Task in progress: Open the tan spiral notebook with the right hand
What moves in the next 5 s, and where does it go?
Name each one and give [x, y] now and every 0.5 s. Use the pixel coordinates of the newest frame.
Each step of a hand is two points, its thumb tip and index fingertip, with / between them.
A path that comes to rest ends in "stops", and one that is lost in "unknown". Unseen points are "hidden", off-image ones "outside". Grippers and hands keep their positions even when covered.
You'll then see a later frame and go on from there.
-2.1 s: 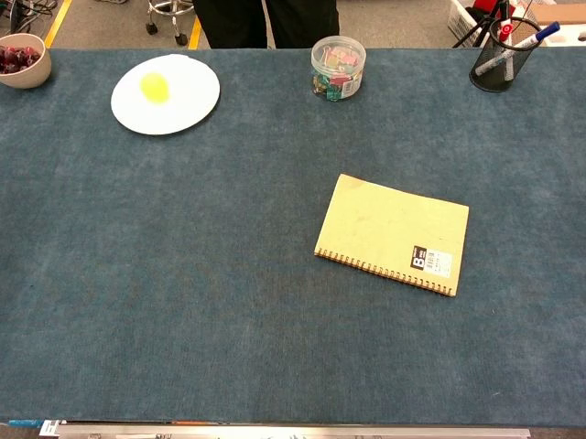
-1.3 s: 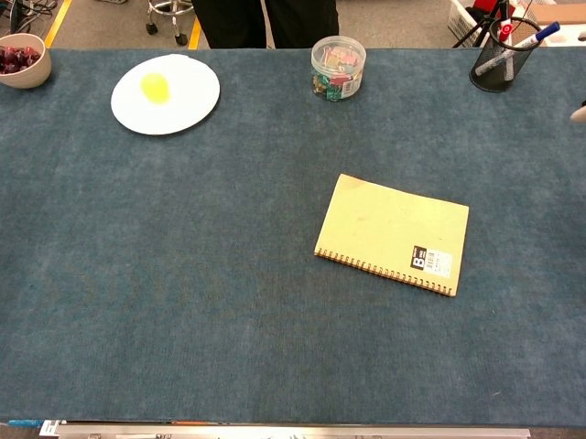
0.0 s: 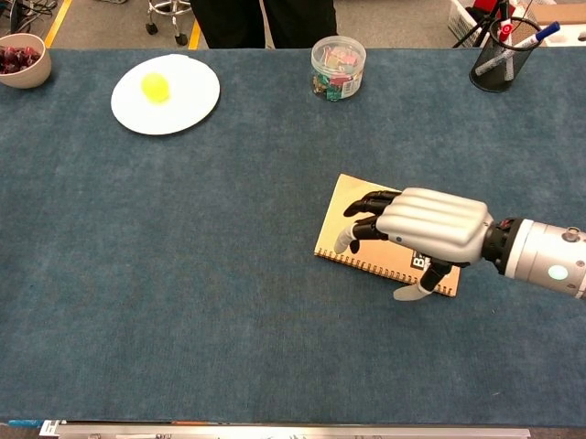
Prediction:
tan spiral notebook: [395, 232] [395, 232] [401, 227] [405, 224] [405, 224] [405, 224] [405, 224] [397, 219] [380, 210] [374, 209] [374, 209]
white and black robot hand: [396, 295]/[337, 252] [372, 301]/[316, 263] [371, 286]/[319, 248] [402, 267]/[348, 223] [453, 248]/[392, 195] [483, 269]/[412, 206] [465, 273]/[396, 212] [451, 270]/[382, 209] [422, 267]/[355, 201] [397, 258]/[330, 189] [362, 242]/[293, 174]

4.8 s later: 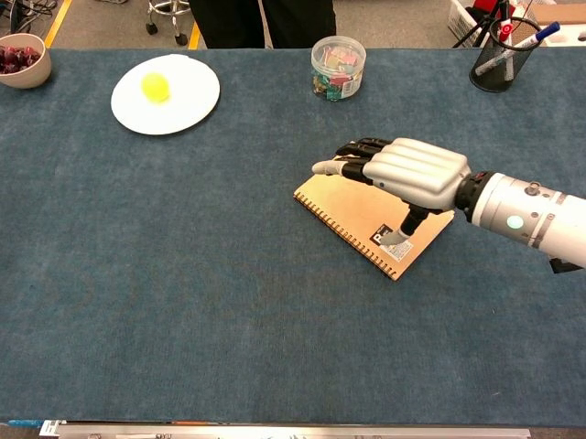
tan spiral notebook: [374, 209] [374, 209] [374, 209] [409, 207] [430, 207] [430, 207] [430, 207] [428, 207] [402, 201] [383, 202] [380, 202]
white and black robot hand: [381, 241]/[313, 169] [334, 244]/[264, 182] [342, 250]/[276, 190] [382, 231]/[321, 166] [432, 214]/[375, 142] [507, 214]/[446, 143] [514, 219]/[451, 156] [499, 229]/[431, 172] [458, 242]/[389, 185] [435, 248]/[367, 188] [442, 234]/[394, 193]

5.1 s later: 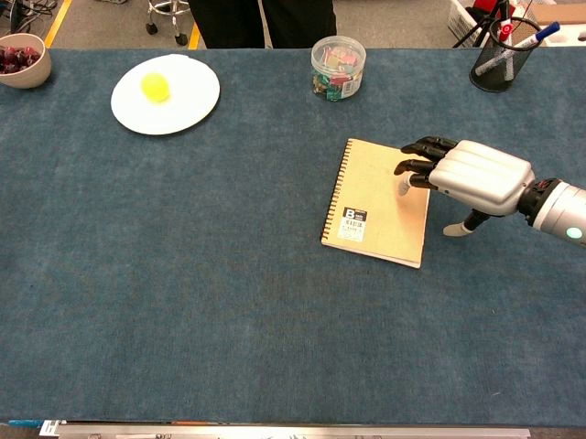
tan spiral notebook: [380, 202] [380, 202] [380, 202] [371, 198] [358, 193] [352, 191] [379, 195] [439, 209] [426, 200] [411, 203] [404, 208]
white and black robot hand: [444, 230]/[401, 194] [433, 221]/[403, 195] [430, 219]/[401, 193] [417, 212]/[393, 191] [402, 197]/[386, 186] [390, 181]/[380, 176] [420, 179]/[408, 175] [472, 175]/[462, 173] [391, 161]/[381, 166] [350, 174]/[339, 177] [339, 184]/[300, 159]

